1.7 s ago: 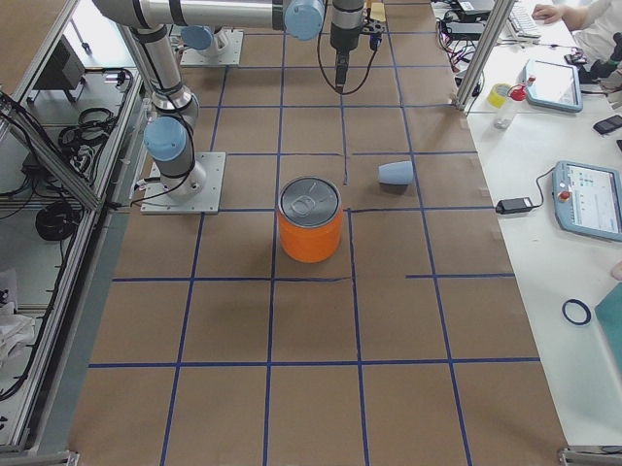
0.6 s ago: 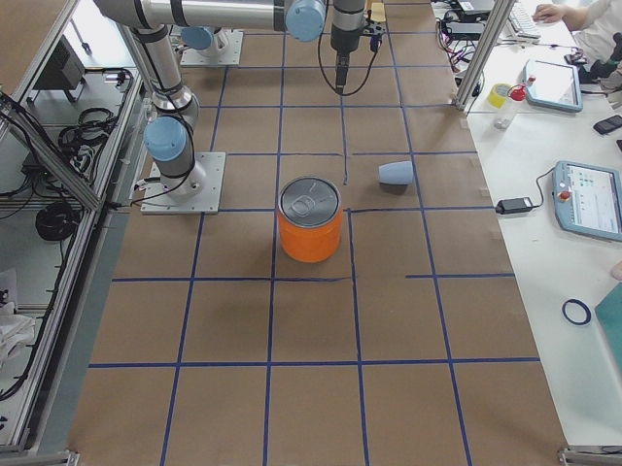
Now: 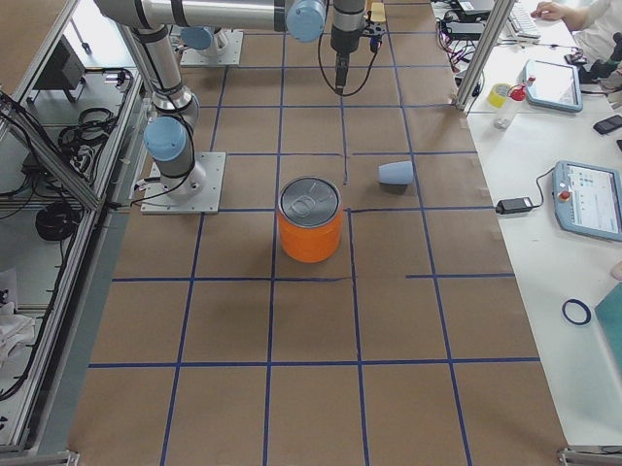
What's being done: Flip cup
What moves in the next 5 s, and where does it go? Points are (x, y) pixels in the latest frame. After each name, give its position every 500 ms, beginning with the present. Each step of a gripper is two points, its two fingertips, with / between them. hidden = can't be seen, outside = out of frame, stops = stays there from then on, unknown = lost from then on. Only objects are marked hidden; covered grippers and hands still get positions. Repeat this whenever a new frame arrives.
light blue cup: (396, 173) (396, 173) (396, 173) (396, 173) (396, 173) (396, 173) (397, 168) (398, 161) (396, 147) (382, 117) (369, 87)
robot's right gripper: (341, 75)/(339, 94) (341, 82)/(339, 101) (353, 102)/(353, 119) (380, 129)/(383, 147) (387, 152)/(388, 172) (388, 163)/(389, 183) (394, 168)/(395, 188) (396, 169)/(397, 185) (398, 141)/(401, 156) (380, 97)/(390, 107) (363, 83)/(379, 86)

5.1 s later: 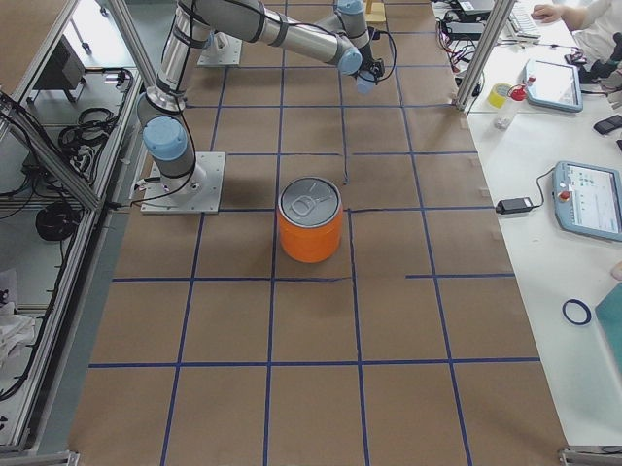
light blue cup: (365, 81) (359, 81) stops
robot's left gripper: outside outside outside outside outside outside outside outside (354, 11)/(359, 16) (359, 50)/(365, 48) (357, 67)/(362, 63)
robot's right gripper: (360, 84)/(377, 85) (353, 87)/(371, 84) (347, 87)/(364, 83) (343, 87)/(360, 83) (343, 86)/(362, 82) (344, 81)/(365, 77) (351, 69)/(372, 66) (377, 76)/(394, 83) (383, 88)/(392, 104) (356, 76)/(356, 93) (350, 71)/(348, 89)

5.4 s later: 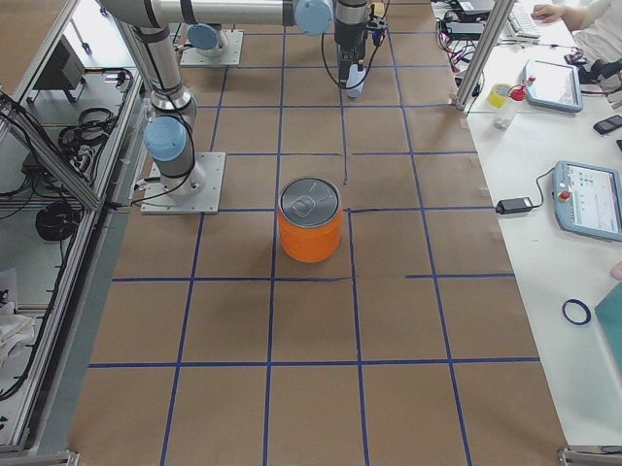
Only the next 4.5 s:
light blue cup: (355, 80) (362, 71) (372, 55) (382, 32) (372, 31) (370, 34) stops
robot's left gripper: (359, 75)/(362, 71) (363, 73)/(363, 72) (381, 49)/(382, 48) (387, 27)/(388, 27) (377, 31)/(377, 32) (376, 29)/(376, 31) (378, 16)/(380, 28) outside/(364, 7) outside outside

